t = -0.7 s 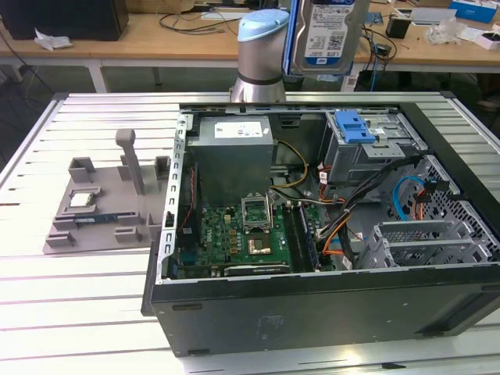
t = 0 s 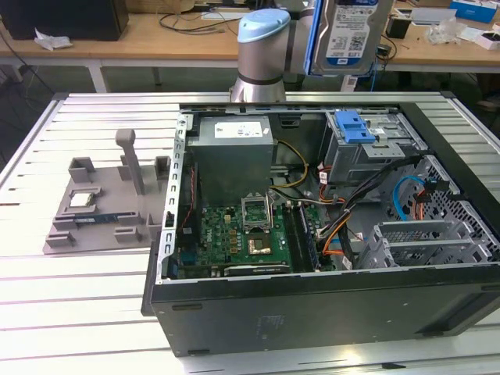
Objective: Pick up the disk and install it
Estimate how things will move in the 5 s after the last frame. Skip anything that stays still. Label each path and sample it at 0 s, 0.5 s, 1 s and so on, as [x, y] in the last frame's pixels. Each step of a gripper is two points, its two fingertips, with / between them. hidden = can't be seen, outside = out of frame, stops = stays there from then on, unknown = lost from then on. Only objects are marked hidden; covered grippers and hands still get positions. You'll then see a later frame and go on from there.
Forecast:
hard disk in blue caddy: [349, 16] [363, 16] [379, 16] [392, 17] [402, 19] [410, 26] [418, 33] [426, 41] [433, 50] [441, 58] [445, 64]
robot gripper: [345, 2]/[343, 0] [361, 2]/[358, 0] [378, 3]/[374, 0] [391, 4]/[387, 0] [403, 5]/[399, 1] [412, 12]/[408, 7] [421, 19]/[417, 13] [430, 27]/[425, 20] [439, 35]/[434, 29] [448, 44]/[443, 37] [453, 49]/[448, 42]

